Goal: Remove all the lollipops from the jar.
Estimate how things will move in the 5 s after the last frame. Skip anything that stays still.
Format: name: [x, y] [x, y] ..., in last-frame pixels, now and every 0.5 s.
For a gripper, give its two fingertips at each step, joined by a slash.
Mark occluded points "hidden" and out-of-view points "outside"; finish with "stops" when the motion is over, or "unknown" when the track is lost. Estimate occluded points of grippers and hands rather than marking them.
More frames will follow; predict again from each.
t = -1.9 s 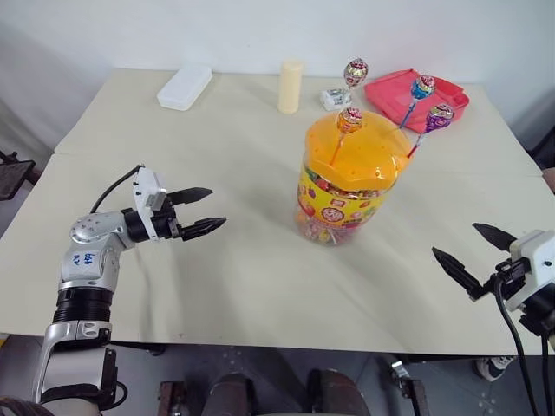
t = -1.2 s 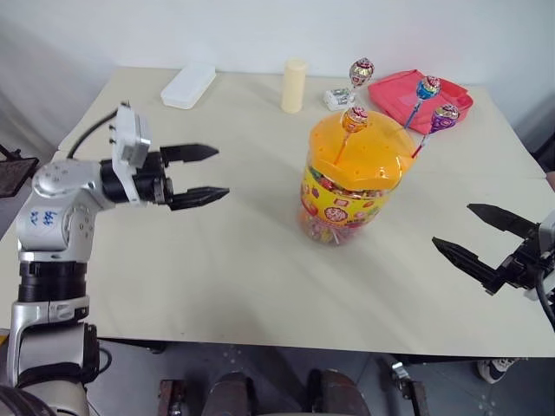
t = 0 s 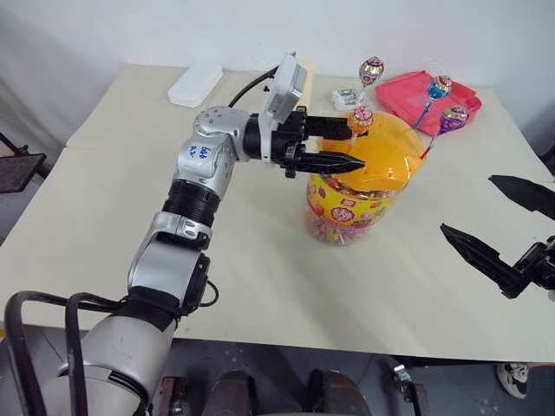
orange lollipop: [355, 133] [372, 72] [305, 60] [199, 163] [188, 182] [188, 179] hidden hidden hidden [188, 179] [188, 179]
silver lollipop with white stick: [360, 84] [360, 84] [360, 84] [360, 84] [360, 84] [360, 84] [367, 84] [373, 80] [325, 84] [209, 121] [123, 201]
purple lollipop: [440, 126] [440, 126] [440, 126] [440, 126] [440, 126] [440, 126] [449, 127] [453, 129] [448, 126] [441, 124] [440, 124]
left gripper: [369, 131]/[365, 164] [387, 77]/[388, 89] [315, 60]/[317, 65] [203, 165]/[204, 170] [191, 185]/[192, 191] [225, 107]/[244, 139] [342, 73]/[346, 125] [377, 86]/[379, 104] [333, 96]/[335, 101] [213, 130]/[216, 135] [129, 201]/[133, 209]
right gripper: [488, 178]/[441, 225] [499, 168]/[450, 218] [489, 161]/[449, 217] [457, 167]/[430, 221] [445, 167]/[419, 220] [463, 168]/[430, 221] [481, 172]/[441, 224] [502, 180]/[453, 231] [503, 175]/[456, 227] [489, 161]/[451, 216] [457, 155]/[428, 208]

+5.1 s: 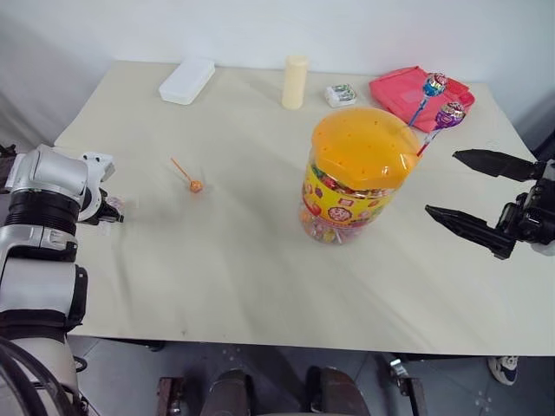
purple lollipop: [440, 124] [440, 124] [440, 124] [440, 124] [447, 102] [467, 112] [490, 217] [498, 249] [506, 252] [506, 250] [502, 248]
blue lollipop: [425, 94] [425, 94] [425, 94] [425, 94] [425, 94] [425, 94] [425, 94] [425, 94] [425, 94] [419, 90] [425, 68]
left gripper: [118, 211]/[122, 219] [66, 149]/[108, 179] [178, 112]/[195, 155] [234, 111]/[233, 160] [243, 112]/[242, 159] [248, 107]/[247, 154] [254, 113]/[251, 158] [256, 115]/[252, 161] [260, 125]/[256, 170] [260, 120]/[255, 168] [255, 124]/[250, 175]
right gripper: [453, 154]/[425, 207] [454, 153]/[428, 205] [454, 130]/[420, 178] [441, 113]/[409, 148] [428, 99]/[416, 113] [449, 107]/[445, 113] [480, 214]/[477, 219] [508, 258]/[483, 256] [508, 179]/[465, 200] [406, 94]/[377, 120] [401, 69]/[392, 78]

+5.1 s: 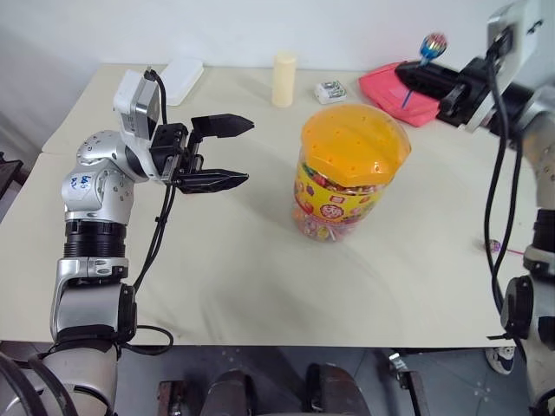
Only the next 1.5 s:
blue lollipop: [427, 63] [457, 87] [466, 149] [462, 196]
left gripper: [254, 125]/[249, 176] [247, 135]/[244, 183] [238, 148]/[237, 192] [227, 166]/[230, 204]
right gripper: [400, 64]/[395, 70] [441, 90]/[427, 95] [467, 154]/[441, 159] [493, 194]/[458, 202]

